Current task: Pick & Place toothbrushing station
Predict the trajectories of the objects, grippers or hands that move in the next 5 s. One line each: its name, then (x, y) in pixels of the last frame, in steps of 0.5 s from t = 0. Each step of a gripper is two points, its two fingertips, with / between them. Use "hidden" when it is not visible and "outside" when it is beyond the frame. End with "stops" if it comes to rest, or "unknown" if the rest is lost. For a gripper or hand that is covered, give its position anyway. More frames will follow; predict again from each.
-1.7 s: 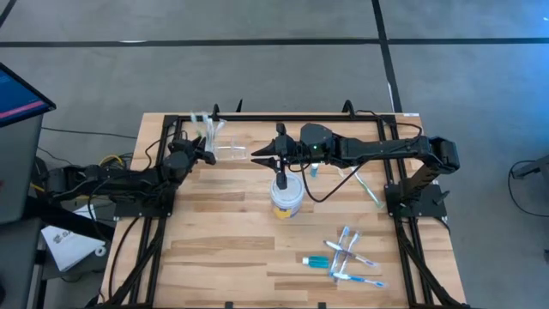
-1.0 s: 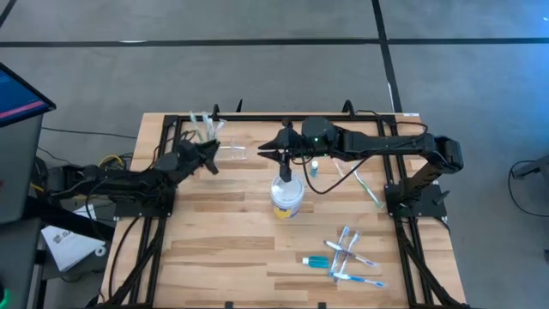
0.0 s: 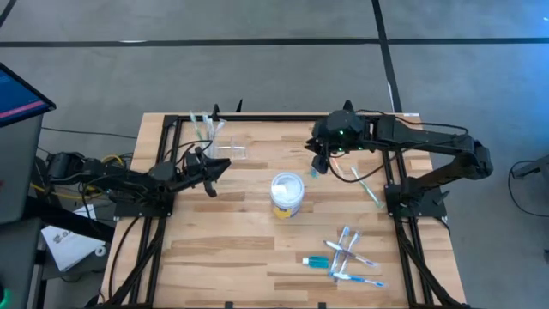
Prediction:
small blue mouthwash bottle: (314, 169) (314, 169) (314, 169) (313, 169) (312, 169) (311, 169) (311, 169) (311, 170) (311, 170) (310, 165) (306, 154)
robot's left gripper: (230, 160)/(231, 163) (230, 161)/(231, 163) (232, 161)/(233, 163) (241, 161)/(241, 163) stops
robot's right gripper: (305, 147)/(306, 144) (315, 157)/(317, 154) (316, 163)/(317, 160) (314, 168)/(317, 161) (311, 167)/(314, 161) (311, 169)/(315, 162) (309, 167)/(313, 161) (307, 169)/(310, 162) (306, 167)/(308, 163) (306, 162)/(308, 159) (302, 151)/(304, 147)

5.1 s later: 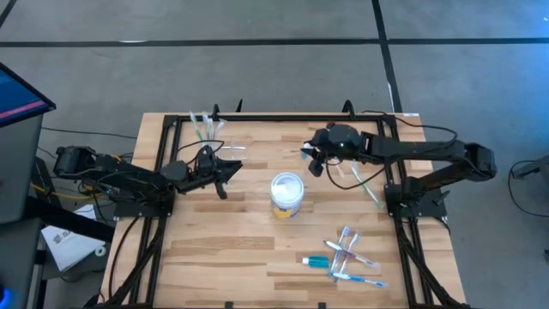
small blue mouthwash bottle: (305, 151) (297, 146) (292, 148) (290, 151) (287, 153) (283, 155) (274, 160) (272, 160) (272, 158) (273, 156) (274, 154)
robot's left gripper: (242, 163)/(242, 165) (252, 161)/(253, 165) (267, 149)/(269, 156) (278, 146)/(280, 154) (280, 146)/(280, 155) (280, 153)/(279, 161) (279, 160)/(277, 168) (278, 164)/(276, 169) (278, 164)/(276, 169) (278, 162)/(277, 167) (278, 157)/(278, 161)
robot's right gripper: (301, 149)/(303, 145) (293, 144)/(294, 139) (289, 146)/(290, 141) (288, 150)/(288, 144) (285, 151)/(286, 146) (280, 153)/(281, 148) (272, 157)/(272, 152) (271, 158)/(270, 153) (271, 159)/(271, 152) (275, 157)/(275, 150) (277, 155)/(277, 148)

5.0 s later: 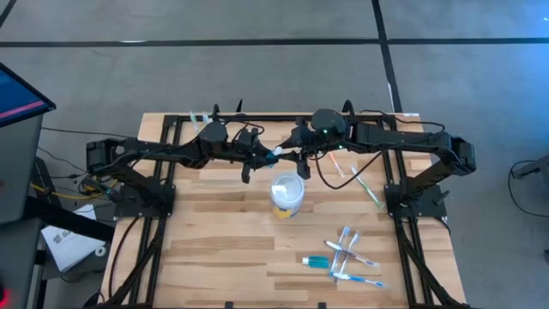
small blue mouthwash bottle: (274, 154) (252, 149) (235, 143) (223, 139) (219, 136) (220, 136) (221, 135) (222, 136) (224, 143) stops
robot's left gripper: (278, 157)/(278, 161) (256, 149)/(257, 153) (239, 142)/(241, 144) (224, 138)/(227, 140) (220, 137)/(223, 139) (219, 136)/(223, 137) (222, 134)/(226, 135) (221, 134)/(227, 135) (223, 134)/(228, 135) (228, 134)/(233, 136) (246, 153)/(249, 158)

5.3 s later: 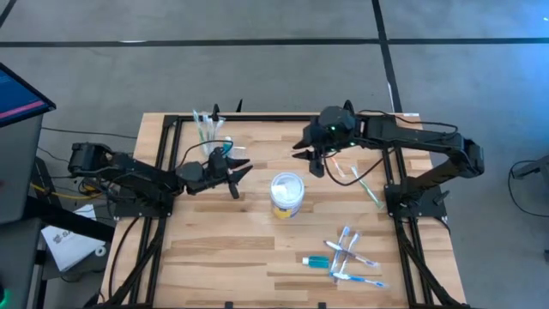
purple and white toothbrush: (351, 254) (351, 254) (351, 254) (351, 254) (351, 254) (351, 254) (351, 254) (351, 254) (353, 251) (355, 239) (338, 222)
robot's right gripper: (293, 156)/(293, 150) (318, 178)/(318, 171) (332, 205)/(332, 198) (338, 230)/(338, 223) (348, 250)/(349, 243) (363, 261)/(365, 254) (366, 266)/(368, 259) (368, 267)/(370, 261) (372, 265)/(373, 263) (375, 250)/(375, 250) (361, 228)/(361, 228)

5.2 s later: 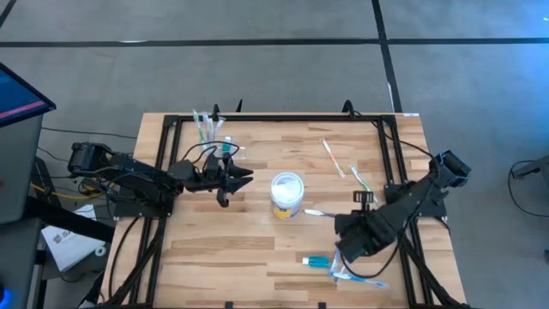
purple and white toothbrush: (331, 215) (314, 213) (298, 208) (288, 195) (278, 178) (265, 176) (259, 181) (254, 185) (249, 187) (246, 188) (244, 188)
robot's left gripper: (253, 173)/(253, 178) (253, 176)/(252, 181) (251, 180)/(248, 184) (247, 179)/(245, 182) (247, 179)/(244, 181) (247, 185)/(243, 186) (248, 189)/(245, 189) (247, 193)/(244, 193) (247, 195)/(245, 194) (247, 195)/(244, 195) (248, 198)/(248, 198)
robot's right gripper: (355, 220)/(355, 220) (336, 219)/(336, 219) (325, 207)/(325, 207) (316, 188)/(316, 188) (303, 164)/(303, 164) (288, 160)/(288, 160) (282, 163)/(282, 163) (273, 167)/(273, 167) (268, 169)/(268, 169) (266, 167)/(266, 167) (262, 168)/(262, 168)

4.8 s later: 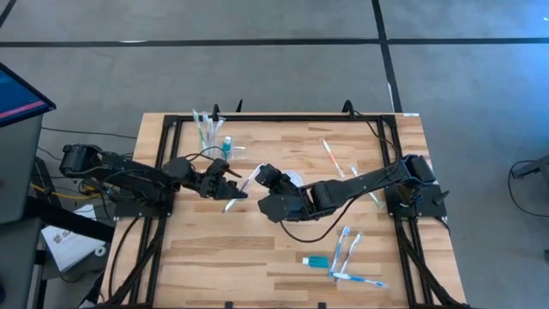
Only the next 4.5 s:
purple and white toothbrush: (243, 187) (245, 189) (244, 186) (245, 176) (241, 160) (237, 144) (236, 135) (237, 130) (237, 126) (237, 124)
robot's left gripper: (248, 197)/(246, 196) (249, 199)/(248, 199) (247, 197)/(247, 197) (250, 185)/(249, 185) (252, 166)/(252, 166) (245, 145)/(245, 146) (238, 140)/(238, 140) (236, 138)/(236, 138) (240, 130)/(240, 130) (239, 128)/(240, 128)
robot's right gripper: (262, 168)/(262, 168) (263, 169)/(263, 169) (271, 172)/(269, 170) (276, 180)/(275, 176) (286, 190)/(286, 186) (295, 190)/(294, 185) stops

